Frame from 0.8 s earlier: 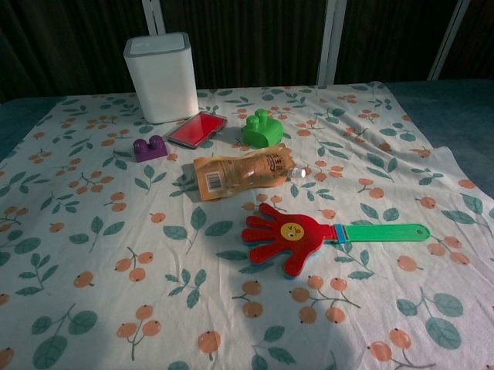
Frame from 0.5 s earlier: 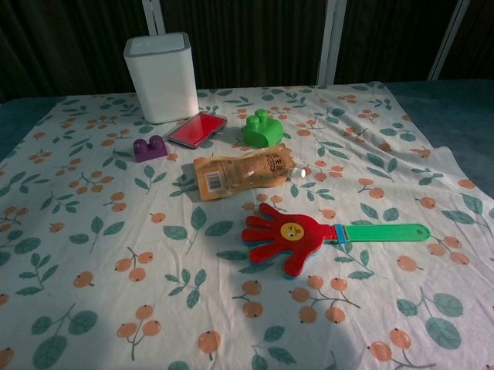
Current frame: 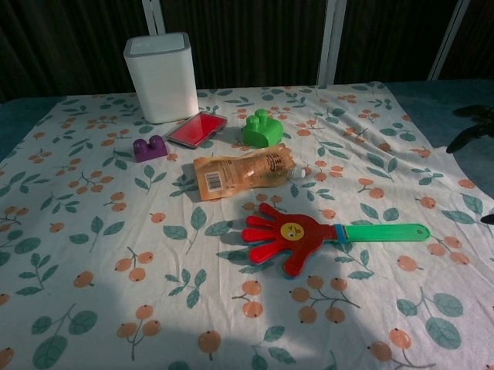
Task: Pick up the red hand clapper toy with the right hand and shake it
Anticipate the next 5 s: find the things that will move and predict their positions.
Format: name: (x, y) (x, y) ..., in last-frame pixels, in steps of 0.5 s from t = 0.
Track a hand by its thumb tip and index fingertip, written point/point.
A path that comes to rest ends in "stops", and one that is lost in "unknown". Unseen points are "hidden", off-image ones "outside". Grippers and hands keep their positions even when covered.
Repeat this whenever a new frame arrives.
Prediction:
red hand clapper toy: (320, 235) (320, 235) (320, 235) (320, 234) (319, 233) (317, 224) (312, 203) (310, 170) (324, 100) (381, 38) (361, 89)
right robot hand: (482, 220)/(448, 150) (425, 228)/(401, 178) (375, 239)/(361, 206) (362, 245)/(353, 220) (358, 241)/(352, 222) (355, 232)/(350, 212) (350, 208)/(347, 189) (348, 180)/(347, 164) (364, 128)/(363, 111) (417, 83)/(417, 61) (395, 124)/(396, 103)

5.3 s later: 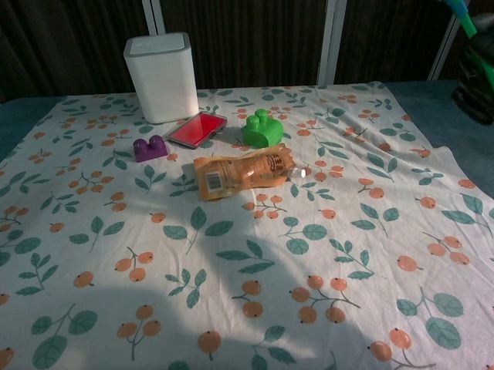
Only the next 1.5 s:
red hand clapper toy: (443, 0) (376, 72) (302, 167) (282, 205)
right robot hand: (462, 59)/(468, 37) (409, 105)/(408, 89) (345, 180)/(341, 157) (336, 202)/(319, 170)

